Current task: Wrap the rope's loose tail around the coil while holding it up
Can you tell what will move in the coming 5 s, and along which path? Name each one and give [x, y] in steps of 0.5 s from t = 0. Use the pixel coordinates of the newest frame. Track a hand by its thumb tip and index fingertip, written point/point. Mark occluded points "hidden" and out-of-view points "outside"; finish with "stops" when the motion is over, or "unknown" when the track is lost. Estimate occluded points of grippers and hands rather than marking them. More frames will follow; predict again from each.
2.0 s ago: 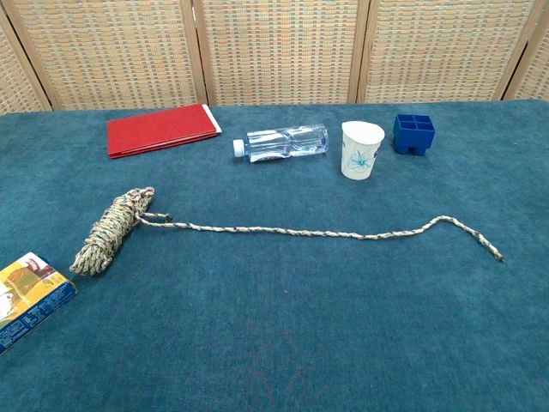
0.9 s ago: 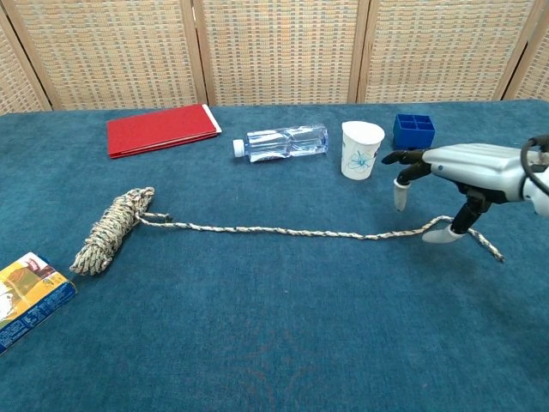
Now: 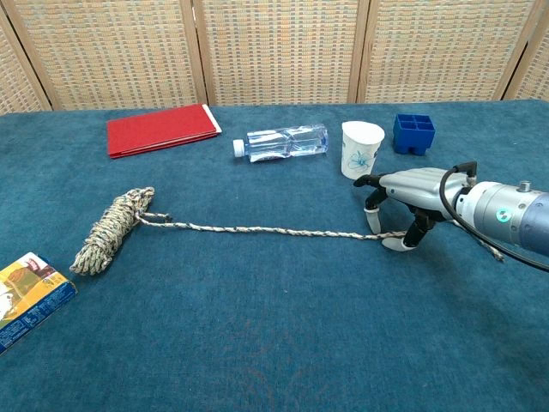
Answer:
coiled beige rope with loose tail: [197, 228] [197, 227] [201, 226] [206, 225] [206, 227] [206, 227] [206, 224] [211, 198] [228, 159] [244, 135] [265, 129]
left robot hand: outside outside outside [0, 176]/[101, 148] [78, 208]/[170, 188] [108, 216]/[195, 203] [120, 212]/[179, 200] [123, 178]/[153, 161] [149, 135]/[168, 109] [175, 110]/[182, 80] [207, 110]/[208, 80]
right robot hand: [383, 242]/[377, 233] [382, 239]/[380, 233] [398, 218]/[396, 213] [411, 209]/[408, 203] [417, 206]/[414, 200] [417, 207]/[415, 202] [414, 209]/[412, 203] [410, 202]/[408, 197] [408, 195]/[404, 189] [387, 178]/[383, 171] [350, 139]/[345, 131]

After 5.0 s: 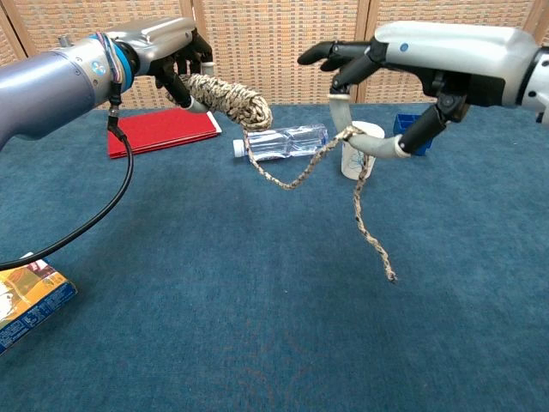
coiled beige rope with loose tail: [265, 129] [273, 110] [276, 112] [286, 121] [285, 103] [288, 67] [303, 58] [314, 59] [315, 62] [311, 65] [318, 75]
left robot hand: [207, 110]/[208, 80] [235, 114]/[238, 84] [260, 130]/[265, 100] [259, 138]/[268, 108] [246, 125]/[257, 90] [249, 79]/[252, 42] [266, 59]/[260, 25] [277, 57]/[265, 25] [279, 65]/[266, 33] [288, 70]/[277, 38] [297, 76]/[292, 42]
right robot hand: [350, 139]/[345, 131] [287, 46]/[283, 37] [244, 0]/[238, 0] [310, 0]/[305, 0] [372, 25]/[373, 21] [396, 103]/[397, 96] [391, 131]/[390, 124] [381, 112]/[379, 105] [369, 82]/[366, 76] [332, 56]/[329, 49] [315, 53]/[311, 45]

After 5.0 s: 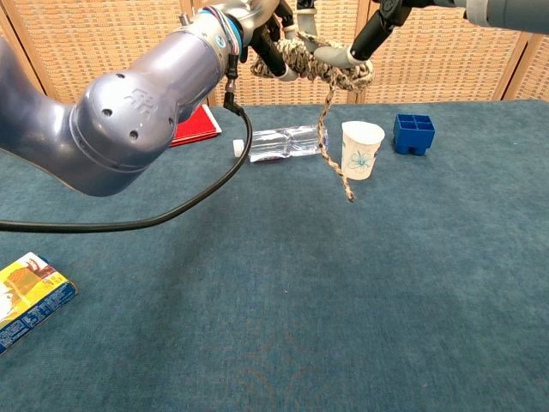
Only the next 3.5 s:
coiled beige rope with loose tail: [318, 75] [321, 85] [322, 91] [335, 102] [334, 90] [337, 74] [320, 30] [272, 7]
left robot hand: [297, 76]/[292, 42] [293, 93]/[295, 59] [291, 103]/[294, 71] [297, 113]/[301, 82] [297, 102]/[299, 70] [308, 83]/[304, 50] [297, 41]/[291, 9] [244, 9]/[239, 0]
right robot hand: [315, 53]/[311, 45] [328, 21]/[324, 13] [363, 19]/[361, 11] [371, 40]/[370, 33] [377, 46]/[371, 28] [396, 55]/[377, 7] [477, 66]/[449, 3] outside

